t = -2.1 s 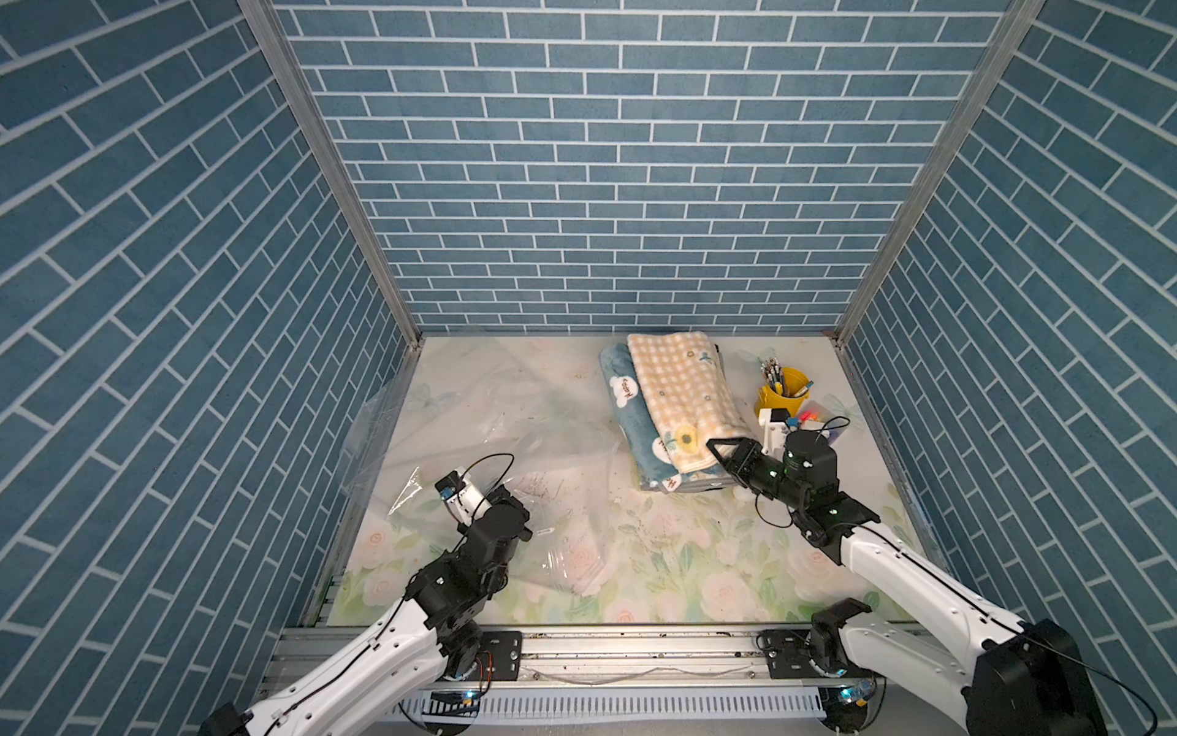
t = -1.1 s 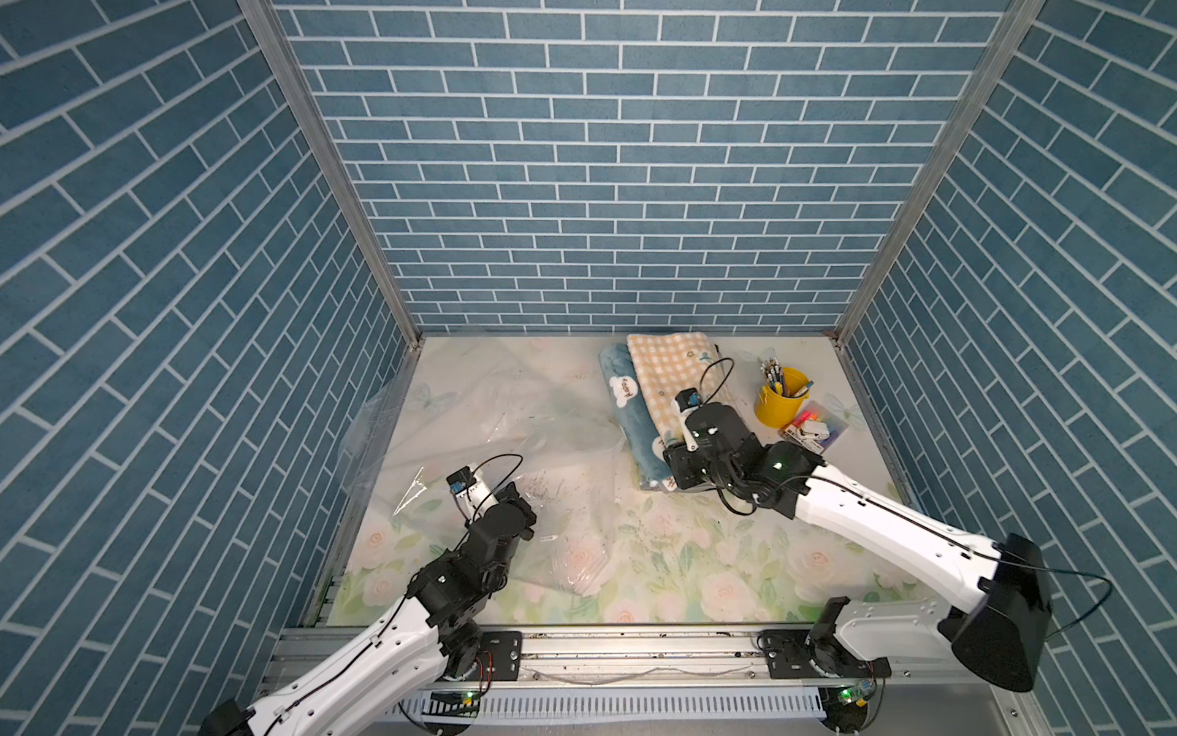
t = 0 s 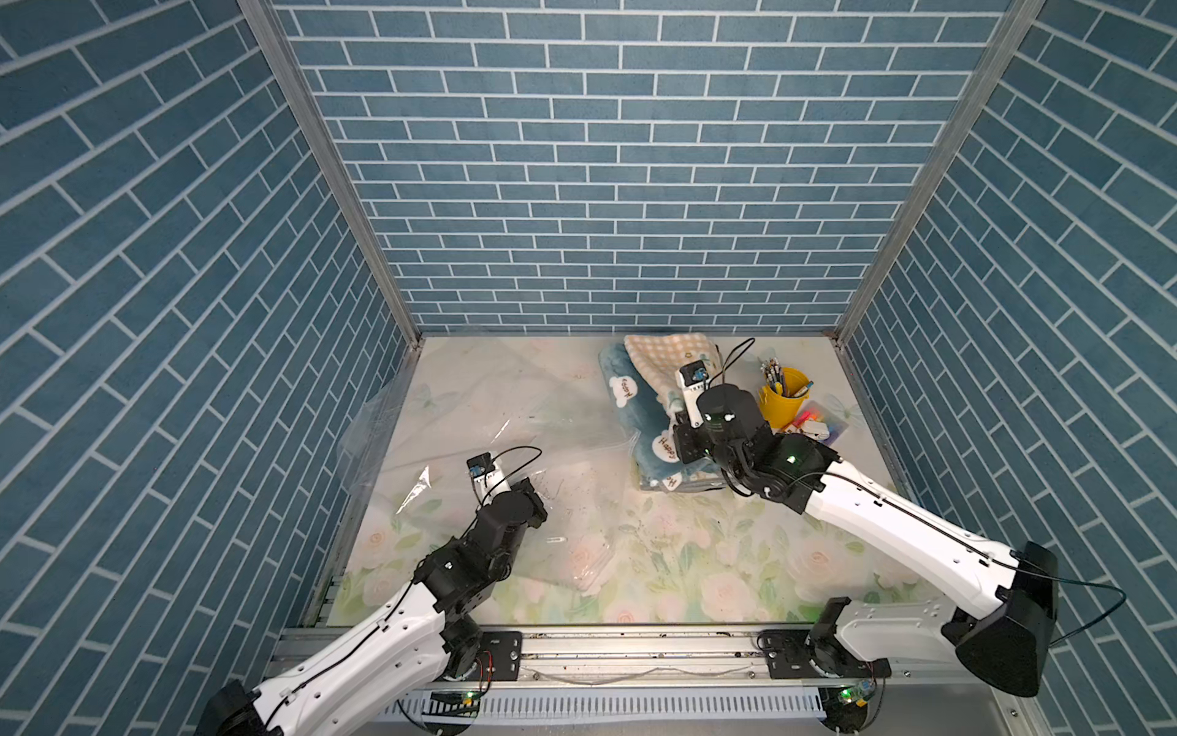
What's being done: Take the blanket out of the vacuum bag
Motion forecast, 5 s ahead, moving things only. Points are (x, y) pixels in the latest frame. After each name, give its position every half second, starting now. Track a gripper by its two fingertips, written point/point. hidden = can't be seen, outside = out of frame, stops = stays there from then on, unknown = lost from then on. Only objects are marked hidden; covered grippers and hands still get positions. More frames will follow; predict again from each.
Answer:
robot's left gripper: (526, 478)/(527, 478) (525, 479)/(527, 478) (526, 480)/(528, 479) (527, 477)/(531, 476) (521, 484)/(524, 483) (520, 482)/(523, 481) (513, 482)/(517, 481) (495, 486)/(515, 476) (518, 471)/(560, 464) (550, 454)/(553, 454) (513, 458)/(527, 459)
robot's right gripper: (677, 416)/(678, 416) (654, 451)/(655, 451) (642, 427)/(663, 415) (616, 365)/(644, 354) (629, 365)/(632, 364) (633, 335)/(634, 334) (606, 370)/(627, 363) (643, 370)/(664, 364) (660, 424)/(679, 420) (665, 413)/(683, 409) (655, 416)/(672, 411)

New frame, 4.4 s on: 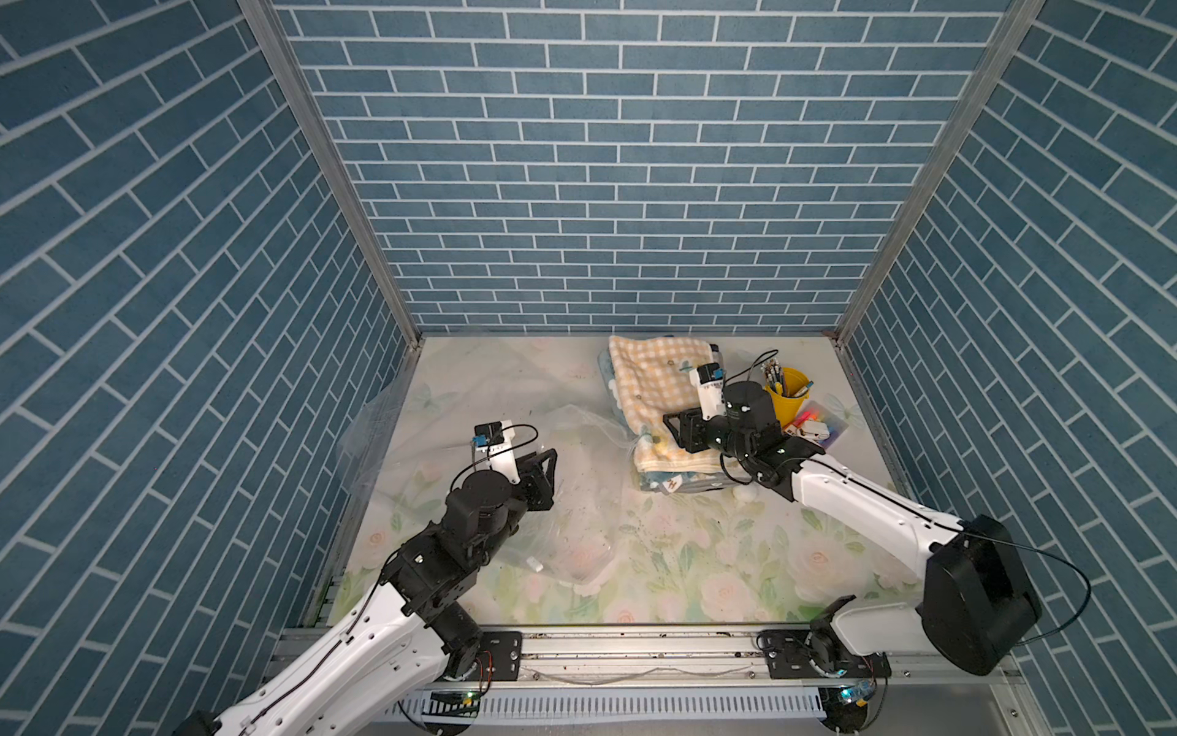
clear plastic vacuum bag: (497, 466) (495, 469) (493, 473) (492, 473) (495, 453) (501, 430) stops
robot's left gripper: (541, 455)/(556, 453) (530, 461)/(561, 469) (448, 469)/(449, 467) (443, 515)/(444, 514) (481, 469)/(482, 467) (456, 402)/(478, 382) (412, 464)/(456, 428) (413, 464)/(461, 440) (428, 453)/(477, 437) (436, 437)/(483, 424) (437, 438)/(484, 425)
robot's right gripper: (664, 418)/(683, 414) (658, 414)/(676, 408) (648, 420)/(661, 415) (706, 393)/(722, 391) (740, 397)/(760, 397) (782, 404)/(810, 409) (760, 425)/(811, 426) (784, 441)/(839, 447) (794, 438)/(848, 447) (779, 443)/(828, 445) (778, 426)/(825, 428)

